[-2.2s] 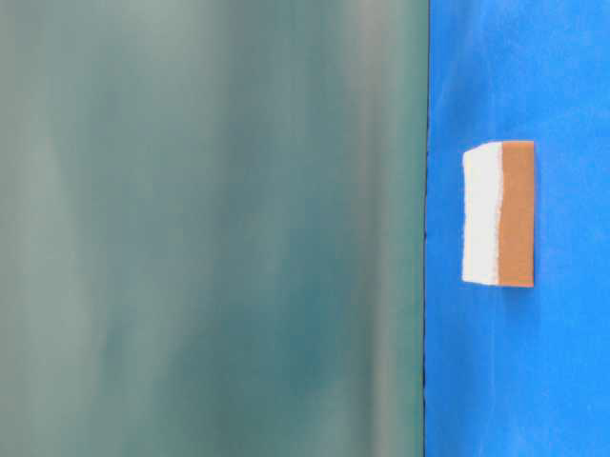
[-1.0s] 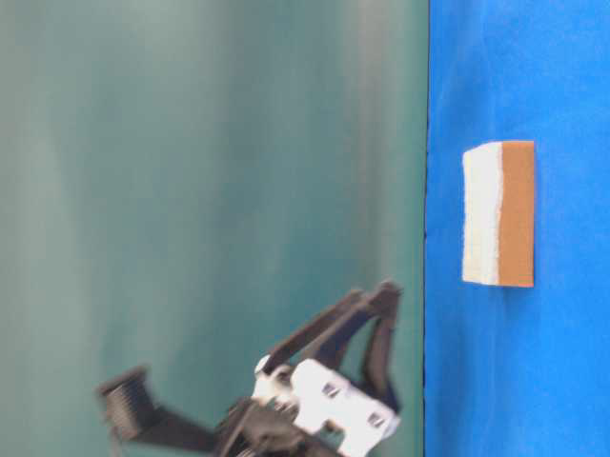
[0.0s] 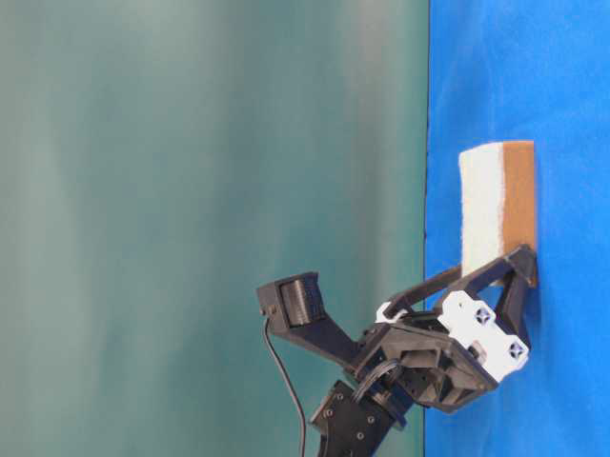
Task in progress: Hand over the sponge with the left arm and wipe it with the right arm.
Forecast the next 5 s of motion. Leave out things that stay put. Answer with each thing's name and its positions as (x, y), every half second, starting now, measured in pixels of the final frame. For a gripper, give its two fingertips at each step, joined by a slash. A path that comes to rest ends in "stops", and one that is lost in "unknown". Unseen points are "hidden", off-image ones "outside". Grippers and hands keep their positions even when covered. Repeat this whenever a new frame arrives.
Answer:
orange and white sponge: (498, 214) (464, 210) (428, 216) (398, 221) (397, 221) (403, 222) (417, 227) (424, 226) (431, 206) (448, 190) (540, 190)
left gripper: (531, 249)/(496, 251) (478, 253)/(457, 253) (443, 271)/(425, 269) (416, 285)/(398, 282) (414, 285)/(397, 281) (415, 286)/(398, 282) (418, 288)/(400, 284) (416, 284)/(386, 279) (371, 342)/(340, 323) (321, 412)/(299, 379) (310, 428)/(289, 392)
right gripper: outside outside outside outside (244, 97)/(255, 90) (350, 182)/(349, 173) (417, 211)/(406, 202) (431, 208)/(421, 200) (436, 182)/(428, 176) (449, 166)/(441, 161) (543, 168)/(536, 164)

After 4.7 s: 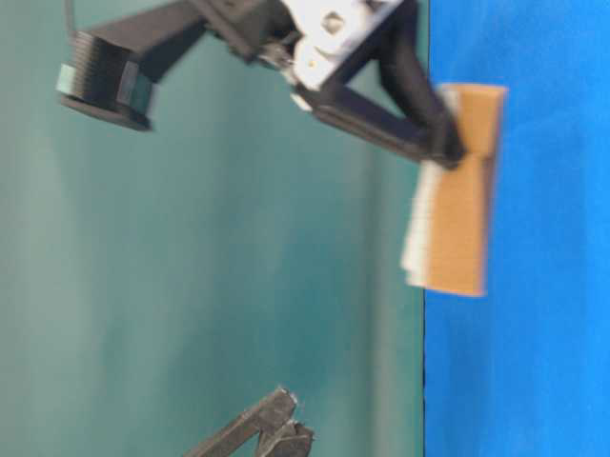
orange and white sponge: (456, 189) (606, 190) (569, 191) (532, 191) (544, 196) (602, 216) (586, 216) (510, 185) (575, 202) (604, 207) (570, 196)
right gripper: (457, 165)/(449, 160) (608, 171)/(605, 167) (572, 173)/(566, 169) (534, 175)/(527, 171) (549, 176)/(544, 172) (608, 177)/(608, 172) (590, 179)/(589, 174) (513, 170)/(505, 166) (580, 175)/(578, 171) (608, 174)/(608, 170) (572, 174)/(567, 169)

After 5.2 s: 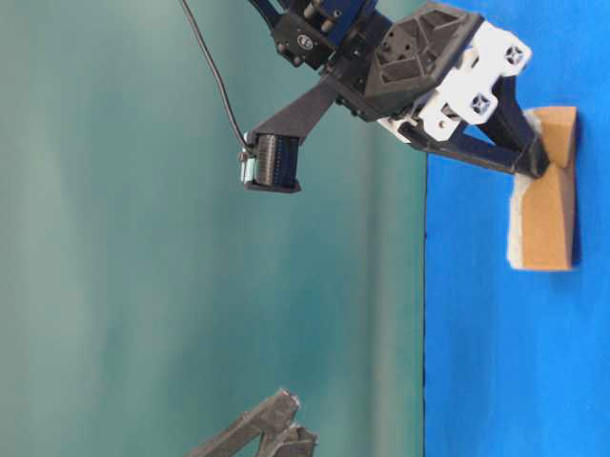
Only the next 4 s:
left gripper: (313, 431)/(291, 393) (313, 431)/(291, 393) (314, 431)/(292, 393) (314, 431)/(292, 393) (314, 431)/(292, 393) (299, 435)/(281, 396) outside outside outside
right gripper: (542, 175)/(533, 170) (547, 177)/(538, 172) (556, 175)/(533, 171) (516, 167)/(476, 165) (380, 156)/(353, 153) (352, 154)/(328, 151) (246, 67)/(234, 75) outside outside

